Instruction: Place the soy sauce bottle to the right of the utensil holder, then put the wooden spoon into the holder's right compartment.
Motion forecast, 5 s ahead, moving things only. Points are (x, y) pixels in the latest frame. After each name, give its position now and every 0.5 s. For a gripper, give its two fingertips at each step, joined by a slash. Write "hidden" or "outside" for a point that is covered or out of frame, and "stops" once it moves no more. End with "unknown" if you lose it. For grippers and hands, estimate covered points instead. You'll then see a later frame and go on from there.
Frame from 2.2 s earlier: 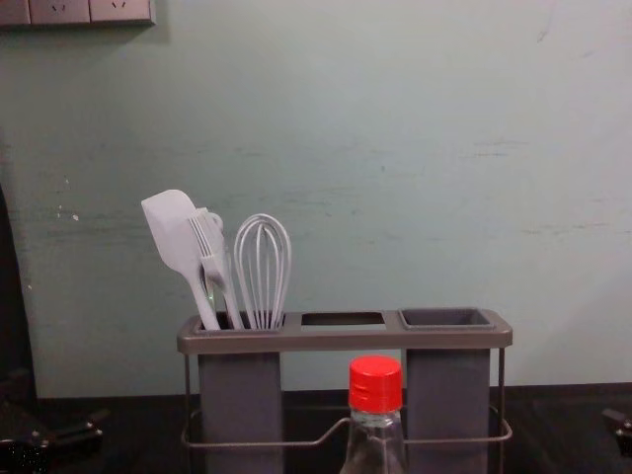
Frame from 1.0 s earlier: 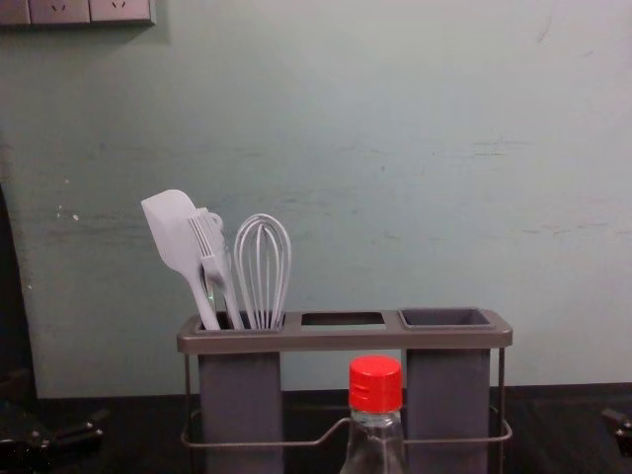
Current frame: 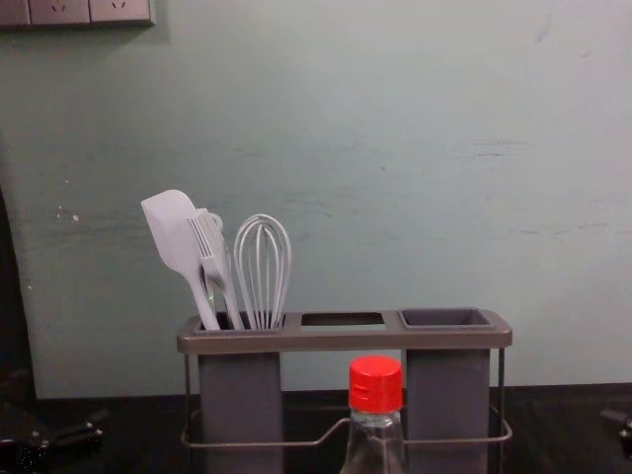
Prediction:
soy sauce bottle with red cap: (374, 456) (374, 456) (374, 456) (374, 456) (379, 451) (384, 445) (390, 439) (452, 415) (524, 392) (579, 389) (568, 392)
robot's right gripper: (612, 424)/outside outside/(599, 415) (434, 439)/(484, 374) (333, 413)/(393, 360) (314, 411)/(376, 361) (324, 405)/(361, 372) (344, 374)/(369, 354) (411, 323)/(433, 307) (498, 294)/(519, 282) (548, 298)/(571, 287) (553, 301)/(578, 293)

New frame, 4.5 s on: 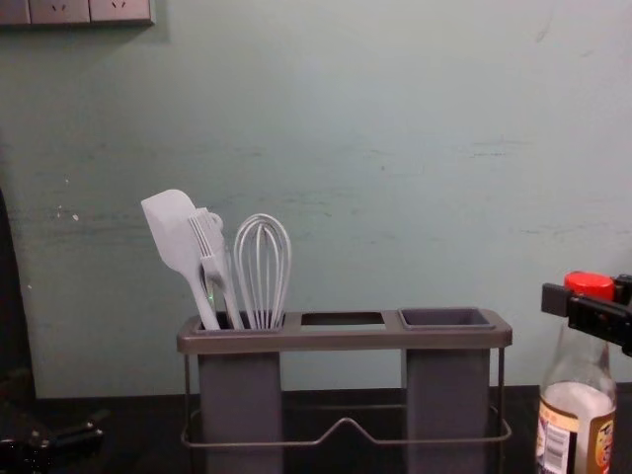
soy sauce bottle with red cap: (579, 389) (568, 392) (558, 394) (542, 396) (536, 399) stops
robot's right gripper: (548, 298)/(571, 287) (553, 301)/(578, 293) (542, 311)/(566, 304) (537, 312)/(565, 304) (531, 284)/(589, 269) (515, 287)/(580, 257) (481, 455)/(540, 398) outside/(531, 451) outside/(531, 450) outside/(537, 472) outside

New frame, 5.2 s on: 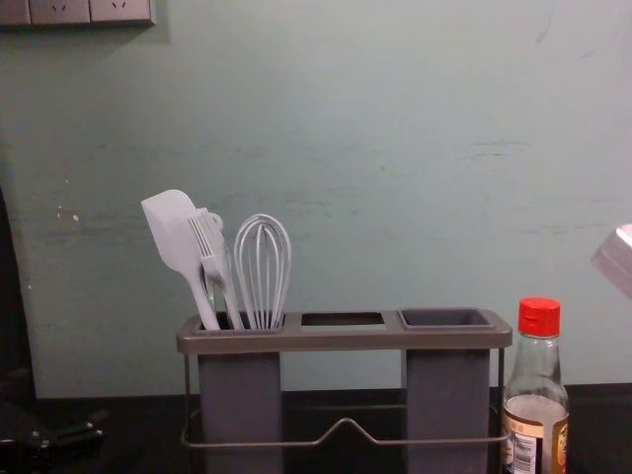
wooden spoon: hidden hidden hidden hidden hidden hidden hidden hidden (590, 334) (604, 277) (606, 271)
robot's right gripper: outside outside outside outside outside outside outside (492, 466)/(546, 426) (487, 277)/(550, 234) (516, 211)/(585, 174) (514, 212)/(584, 175)

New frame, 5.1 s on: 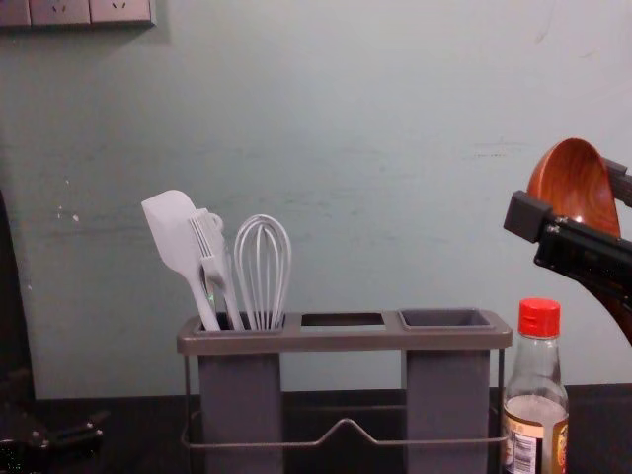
wooden spoon: (605, 272) (588, 252) (504, 208) (434, 176) (416, 194) (417, 240) (426, 286) (429, 306) (426, 321) (423, 335) (423, 335)
robot's right gripper: (514, 212)/(584, 175) (500, 183)/(570, 154) (390, 111)/(454, 91) (355, 83)/(413, 65) (340, 92)/(397, 76) (346, 160)/(402, 141) (358, 201)/(414, 181) (365, 226)/(421, 205) (360, 232)/(422, 209) (367, 201)/(435, 177) (487, 101)/(565, 83)

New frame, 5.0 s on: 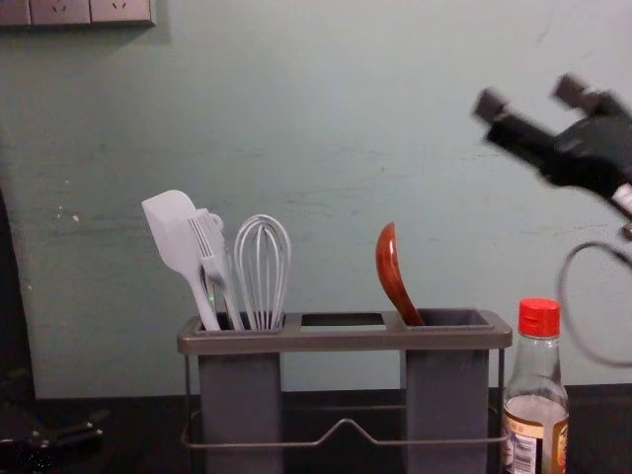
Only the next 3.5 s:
robot's right gripper: (487, 101)/(565, 83) outside outside (617, 348)/outside (624, 375)/outside outside (623, 383)/outside (620, 380)/outside

